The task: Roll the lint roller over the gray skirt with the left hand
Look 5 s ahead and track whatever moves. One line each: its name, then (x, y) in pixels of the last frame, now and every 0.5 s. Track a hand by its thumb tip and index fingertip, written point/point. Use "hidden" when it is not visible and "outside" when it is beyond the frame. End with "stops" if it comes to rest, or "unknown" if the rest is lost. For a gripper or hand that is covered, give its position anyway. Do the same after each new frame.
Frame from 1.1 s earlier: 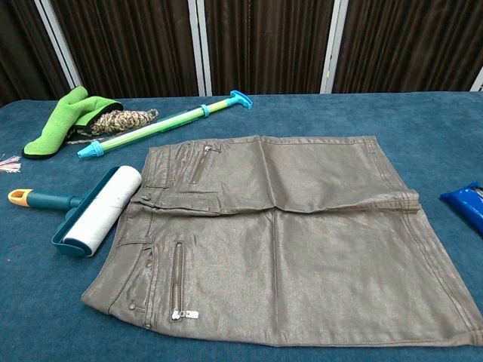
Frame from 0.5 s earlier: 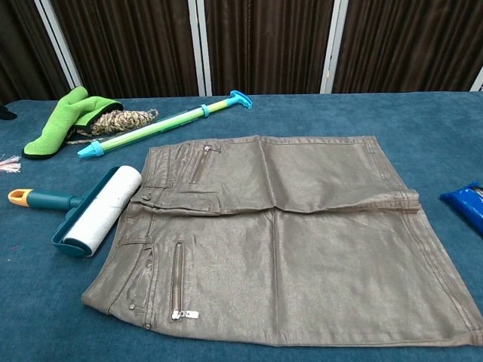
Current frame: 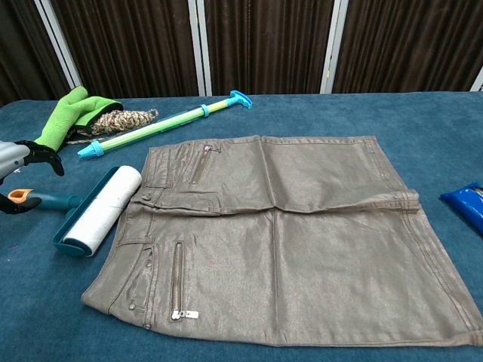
teal lint roller with white roll: (88, 209) (88, 209) (90, 209) (96, 201) (120, 180) (160, 175) (180, 190) (226, 205) (276, 235) (258, 221) (190, 186)
five-fingered robot hand: (40, 200)/(61, 173) (58, 213)/(80, 186) (67, 216)/(84, 192) (73, 204)/(80, 187) (97, 178)/(101, 162) (136, 165)/(141, 152) (158, 176)/(165, 167) (203, 192)/(211, 186) (248, 224)/(261, 216) (229, 212)/(243, 204) (163, 180)/(176, 171)

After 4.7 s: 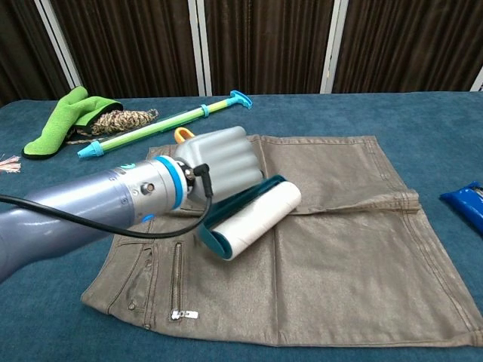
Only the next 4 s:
teal lint roller with white roll: (240, 208) (157, 172) (184, 184) (227, 205) (251, 219) (219, 202) (159, 178) (110, 174) (93, 185)
five-fingered robot hand: (211, 199)/(225, 191) (131, 167)/(143, 158) (158, 181)/(170, 172) (200, 203)/(213, 194) (223, 219)/(237, 209) (191, 201)/(205, 191) (131, 177)/(142, 166) (81, 173)/(90, 162) (58, 194)/(91, 152)

